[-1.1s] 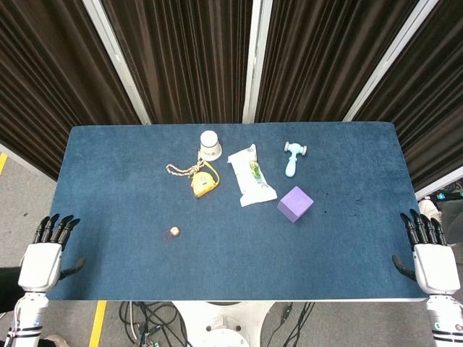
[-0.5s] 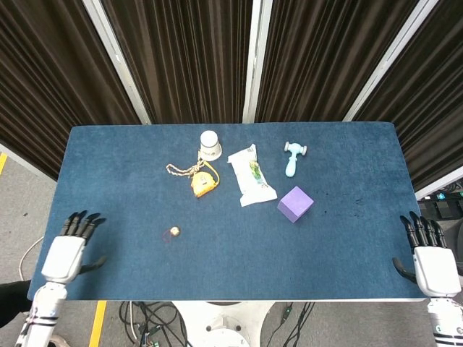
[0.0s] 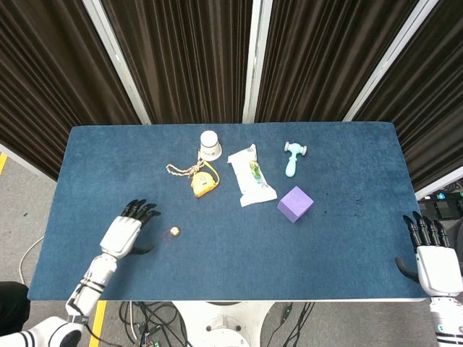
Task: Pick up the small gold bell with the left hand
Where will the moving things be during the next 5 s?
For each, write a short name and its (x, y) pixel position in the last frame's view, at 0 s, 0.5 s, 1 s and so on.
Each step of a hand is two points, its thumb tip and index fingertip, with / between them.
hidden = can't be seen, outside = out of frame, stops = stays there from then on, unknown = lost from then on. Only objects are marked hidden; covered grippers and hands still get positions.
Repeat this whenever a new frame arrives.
small gold bell: (175, 231) (175, 231) (175, 231) (175, 231) (175, 231) (175, 231) (176, 230) (173, 223) (163, 214) (168, 218) (159, 218)
left robot hand: (155, 244)/(161, 214) (164, 241)/(171, 217) (172, 238)/(177, 221) (174, 235)/(177, 224) (174, 234)/(176, 227) (174, 232)/(175, 228) (174, 230)/(175, 226) (170, 224)/(171, 219) (160, 217)/(160, 212) (163, 220)/(163, 215) (155, 220)/(155, 215)

